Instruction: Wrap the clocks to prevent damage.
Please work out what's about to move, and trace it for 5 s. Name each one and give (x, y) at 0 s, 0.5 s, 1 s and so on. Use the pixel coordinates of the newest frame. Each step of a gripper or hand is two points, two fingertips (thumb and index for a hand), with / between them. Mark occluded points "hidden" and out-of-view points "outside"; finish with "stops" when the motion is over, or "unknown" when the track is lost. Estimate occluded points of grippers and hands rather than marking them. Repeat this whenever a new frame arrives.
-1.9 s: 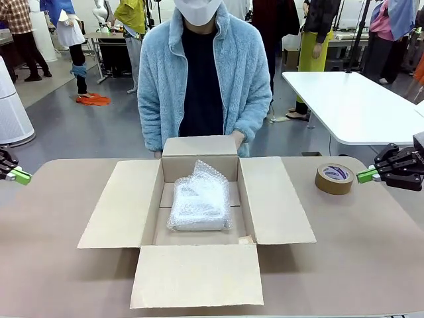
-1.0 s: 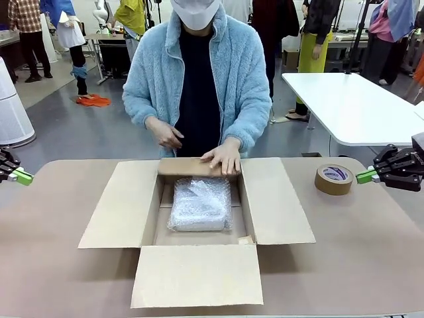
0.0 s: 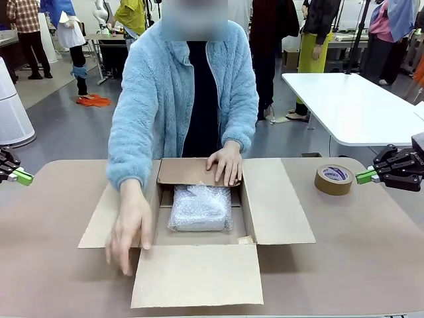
cardboard box: (198, 227) (198, 220) (198, 216) (197, 216) (197, 216) (197, 216) (197, 216) (197, 216) (197, 216) (196, 215) (200, 215)
hand on the left: (146, 248)/(129, 274) (160, 224)/(153, 246) (169, 210)/(167, 227) (164, 170)/(161, 181) (159, 130)/(156, 136) outside outside outside outside outside outside
hand on the right: (207, 169)/(216, 181) (207, 169)/(216, 181) (209, 178)/(226, 193) (210, 185)/(237, 207) (210, 185)/(237, 210) stops
robot's left gripper: (29, 183)/(29, 183) (29, 183)/(29, 183) (29, 183)/(29, 183) (29, 183)/(29, 183) (29, 183)/(29, 183) (51, 189)/(51, 189) (90, 208)/(90, 208) (95, 212)/(95, 212) (101, 214)/(101, 214) (117, 211)/(117, 211) (124, 196)/(124, 196)

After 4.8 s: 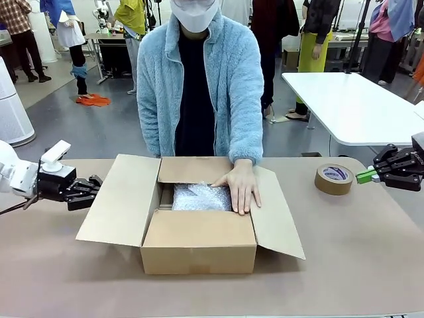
cardboard box: (196, 215) (206, 215) (213, 216) (214, 217) (214, 216) stops
hand on the right: (211, 185)/(236, 211) (212, 187)/(235, 212) (212, 188)/(235, 212) (212, 187)/(235, 212) (217, 182)/(236, 206) (229, 173)/(241, 190) (242, 163)/(246, 174) (247, 159)/(249, 168) (248, 159)/(250, 168) (250, 159)/(252, 168) (253, 159)/(254, 168)
robot's left gripper: (117, 201)/(117, 201) (140, 184)/(141, 183) (166, 182)/(166, 182) (172, 189)/(173, 189) stops
robot's right gripper: (358, 179)/(358, 180) (358, 179)/(358, 180) (358, 179)/(358, 180) (358, 179)/(359, 180) (358, 179)/(358, 180) (358, 179)/(358, 180) (358, 179)/(358, 180) (356, 185)/(356, 185) (332, 198)/(332, 198) (315, 202)/(315, 203) (299, 205)/(299, 206)

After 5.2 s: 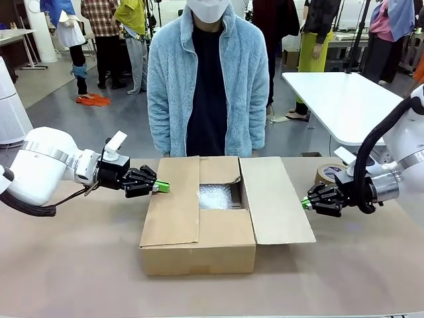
cardboard box: (216, 213) (213, 213) (210, 212) (207, 213) (201, 216) (198, 217) stops
roll of brown packing tape: (334, 179) hidden hidden hidden hidden hidden hidden hidden (268, 139) (227, 131) (214, 129)
hand on the left: outside outside outside outside outside outside outside outside (194, 154)/(191, 163) (207, 128)/(213, 144) (211, 118)/(205, 133)
hand on the right: (254, 159)/(255, 168) outside outside outside outside (269, 160)/(273, 167) (294, 162)/(302, 167) (308, 158)/(319, 163) (282, 134)/(281, 144) (240, 121)/(236, 132) (226, 123)/(230, 128)
robot's right gripper: (294, 207)/(294, 207) (285, 193)/(285, 194) (275, 189)/(276, 189) (254, 185)/(254, 185) (237, 187)/(237, 187) (233, 192)/(233, 192) stops

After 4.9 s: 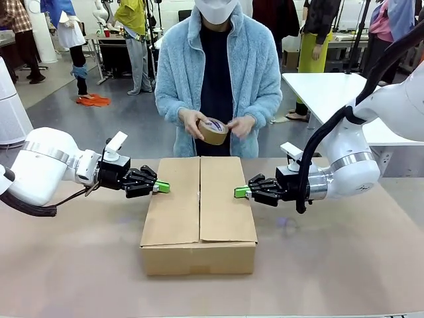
roll of brown packing tape: (213, 131) (219, 119) (208, 120) (201, 136) (196, 160) (195, 171) (198, 172) (196, 173) (197, 172) (197, 159) (196, 150)
hand on the left: (209, 122)/(203, 138) (215, 101)/(214, 113) (203, 109)/(203, 119) (195, 145)/(195, 153) (191, 200)/(189, 206) (191, 240)/(186, 245) (195, 257)/(192, 262) (197, 262)/(195, 270) (212, 246)/(201, 264) (217, 240)/(203, 263) (217, 238)/(203, 263)
hand on the right: (227, 126)/(232, 131) (223, 111)/(224, 117) (213, 111)/(213, 118) (204, 121)/(207, 132) (194, 139)/(206, 156) (190, 151)/(205, 167) (193, 156)/(207, 170) (191, 157)/(206, 171) (192, 155)/(206, 170) (198, 140)/(207, 152) (196, 130)/(204, 141)

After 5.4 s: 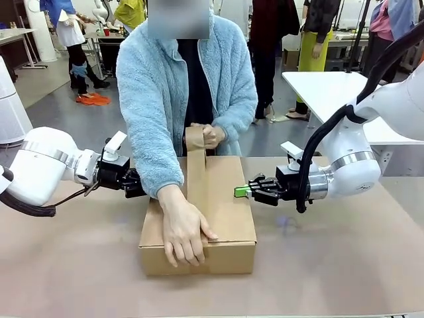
roll of brown packing tape: (195, 144) (198, 148) (199, 153) (199, 157) (200, 155) (242, 156) (322, 167) (330, 174) stops
hand on the left: (217, 237)/(203, 262) (218, 235)/(202, 262) (221, 229)/(205, 258) (220, 200)/(211, 225) (213, 166)/(210, 180) (212, 166)/(208, 172) (213, 165)/(206, 171) (202, 162)/(195, 167) (173, 160)/(169, 167) outside (165, 154)/(161, 162)
hand on the right: (192, 125)/(202, 135) (195, 131)/(204, 141) (197, 140)/(205, 148) (197, 147)/(205, 154) (200, 144)/(207, 153) (240, 144)/(248, 154) (310, 153)/(325, 159) (299, 153)/(313, 160) (252, 157)/(256, 164) (247, 156)/(250, 163) (237, 148)/(242, 153)
robot's left gripper: (170, 189)/(170, 189) (170, 189)/(170, 189) (170, 189)/(170, 189) (170, 189)/(170, 189) (170, 189)/(170, 189) (170, 189)/(170, 189) (170, 189)/(170, 189) (170, 189)/(170, 189) (170, 189)/(170, 189) (150, 157)/(150, 157) (104, 137)/(104, 137)
robot's right gripper: (235, 192)/(235, 192) (235, 192)/(235, 192) (235, 192)/(235, 192) (235, 192)/(235, 192) (235, 192)/(235, 192) (235, 192)/(235, 192) (235, 192)/(235, 192) (235, 192)/(235, 192) (235, 192)/(235, 192) (244, 174)/(244, 174) (276, 147)/(276, 147)

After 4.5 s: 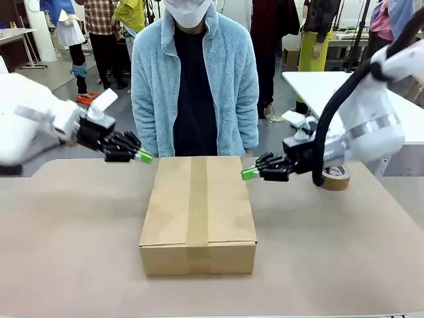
cardboard box: (198, 217) (198, 217) (197, 208) (194, 192) (192, 177) (221, 151) (271, 120) (306, 101) (326, 98) (340, 99) (353, 99)
hand on the left: outside (165, 154)/(161, 162) (165, 148)/(159, 158) (164, 138)/(155, 151) (163, 128)/(151, 144) (186, 115)/(180, 131) (224, 99)/(229, 112) (269, 92)/(285, 101) (311, 93)/(322, 100) outside outside
hand on the right: (247, 156)/(250, 163) (237, 148)/(242, 153) (232, 141)/(238, 148) (231, 135)/(238, 147) (229, 129)/(238, 146) (242, 115)/(252, 129) (266, 94)/(274, 102) (278, 80)/(284, 87) (298, 80)/(302, 86) (316, 81)/(320, 86) (333, 81)/(336, 87)
robot's left gripper: (150, 157)/(150, 157) (104, 137)/(104, 137) (90, 138)/(90, 138) (91, 137)/(91, 137) (91, 137)/(91, 137) (87, 135)/(91, 132) (83, 134)/(94, 125) (74, 136)/(95, 120) (73, 136)/(95, 121) (75, 132)/(95, 117) (71, 103)/(76, 92)
robot's right gripper: (244, 174)/(244, 174) (276, 147)/(276, 147) (286, 138)/(286, 138) (283, 139)/(283, 139) (284, 138)/(284, 138) (284, 138)/(285, 140) (290, 145)/(294, 154) (294, 138)/(302, 155) (294, 139)/(302, 156) (294, 137)/(302, 153) (316, 118)/(320, 130)

